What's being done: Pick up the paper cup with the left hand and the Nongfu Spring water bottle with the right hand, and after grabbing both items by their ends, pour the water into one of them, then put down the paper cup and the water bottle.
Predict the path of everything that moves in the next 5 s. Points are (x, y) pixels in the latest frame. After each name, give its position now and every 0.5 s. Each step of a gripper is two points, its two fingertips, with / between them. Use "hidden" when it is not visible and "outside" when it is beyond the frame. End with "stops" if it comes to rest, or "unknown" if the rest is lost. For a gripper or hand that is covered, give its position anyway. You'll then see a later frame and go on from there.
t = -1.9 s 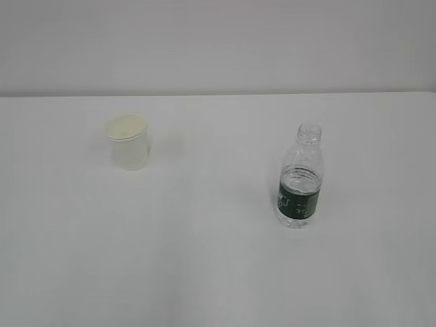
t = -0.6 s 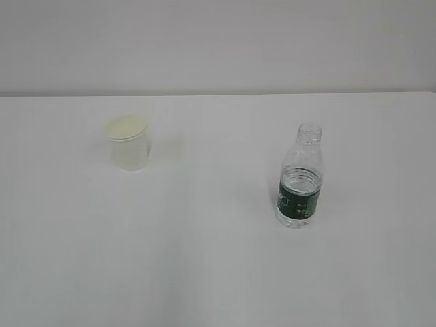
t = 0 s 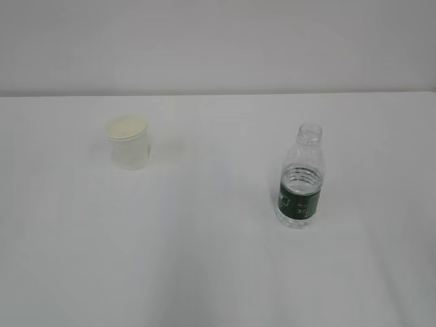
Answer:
robot's left gripper: outside outside outside outside outside/(24, 119) (42, 179)/(71, 186) (59, 205)/(86, 213) (62, 198)/(89, 206) (62, 198)/(89, 206) (74, 184)/(100, 191) (89, 193)/(114, 200)
robot's right gripper: outside outside outside outside (419, 159)/outside (371, 190)/(411, 176) (333, 230)/(367, 220) (310, 227)/(345, 212) (302, 210)/(337, 197) (289, 206)/(321, 194) (279, 200)/(309, 188)

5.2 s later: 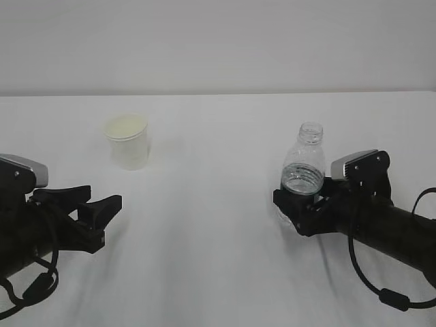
clear water bottle with green label: (302, 178) (302, 177) (302, 176) (308, 177) (320, 175) (330, 171) (332, 168) stops
robot's left gripper: (93, 193)/(117, 201) (93, 193)/(117, 201) (94, 193)/(118, 201) (95, 194)/(119, 202) (88, 192)/(113, 198) (79, 164)/(118, 169) (100, 163)/(137, 166) (112, 162)/(147, 164) (109, 155)/(143, 155) (117, 145)/(149, 146) (122, 142)/(152, 143)
robot's right gripper: (278, 196)/(307, 184) (278, 192)/(304, 181) (278, 193)/(298, 184) (284, 193)/(305, 182) (293, 196)/(314, 184) (303, 185)/(326, 173) stops

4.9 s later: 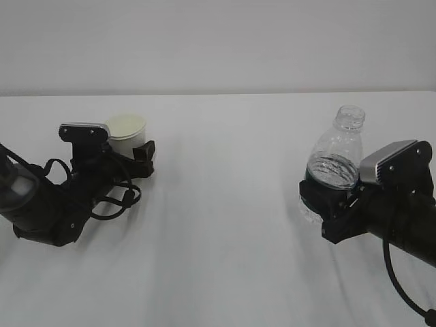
white paper cup: (127, 141) (128, 140) (129, 140) (126, 141) (124, 147) (143, 165) (182, 193) (211, 200) (240, 208) (267, 208) (273, 217)
clear water bottle with green label: (332, 168) (332, 168) (332, 168) (334, 167) (338, 166) (340, 166) (346, 171) (359, 172) (372, 173) (377, 175) (377, 181)
robot's left gripper: (121, 144)/(151, 145) (125, 143)/(153, 144) (126, 141)/(153, 142) (123, 141)/(145, 141) (120, 152)/(143, 153) (148, 160)/(168, 171) (209, 195)/(223, 214) (254, 198)/(267, 221) (267, 204)/(278, 227) (278, 208)/(290, 233) (280, 213)/(293, 237)
robot's right gripper: (303, 186)/(326, 174) (303, 186)/(326, 174) (303, 186)/(326, 174) (303, 186)/(326, 174) (310, 181)/(333, 171) (310, 181)/(333, 171) (315, 185)/(340, 173) (331, 184)/(357, 170) (347, 193)/(374, 179) (350, 200)/(376, 184) (353, 207)/(378, 187)

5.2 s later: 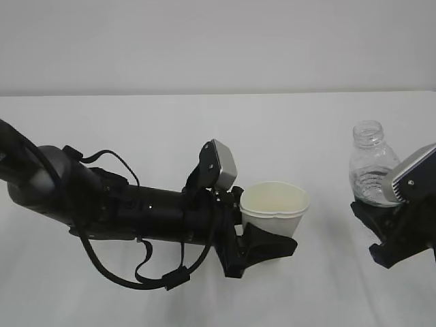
white paper cup: (272, 221) (284, 204) (285, 203) (286, 204) (286, 207) (291, 213) (297, 218) stops
clear water bottle with green label: (377, 183) (375, 177) (371, 168) (370, 166) (370, 169) (368, 168) (367, 167) (367, 166) (367, 161) (366, 156) (365, 151)
robot's left gripper: (282, 221)/(294, 245) (293, 203)/(306, 227) (295, 202)/(307, 225) (295, 203)/(307, 227) (295, 205)/(307, 229) (296, 207)/(306, 234) (306, 216)/(316, 245) (303, 209)/(315, 237) (303, 214)/(315, 242) stops
robot's right gripper: (356, 208)/(381, 188) (356, 200)/(380, 178) (356, 185)/(378, 161) (358, 189)/(378, 163) (361, 191)/(376, 162) (362, 189)/(373, 158) (361, 182)/(371, 151) (364, 181)/(370, 149) (364, 171)/(371, 138) (366, 158)/(372, 126) (368, 155)/(373, 122)

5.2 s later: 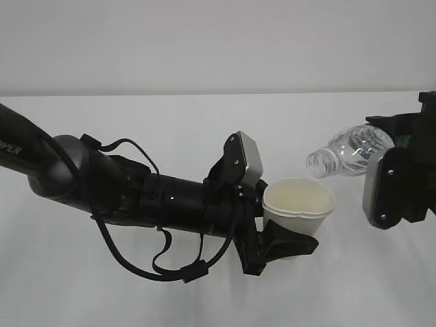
robot's right gripper: (368, 155)/(372, 122) (369, 154)/(371, 122) (370, 150)/(371, 118) (370, 150)/(371, 118) (370, 149)/(371, 118) (370, 148)/(371, 117) stops

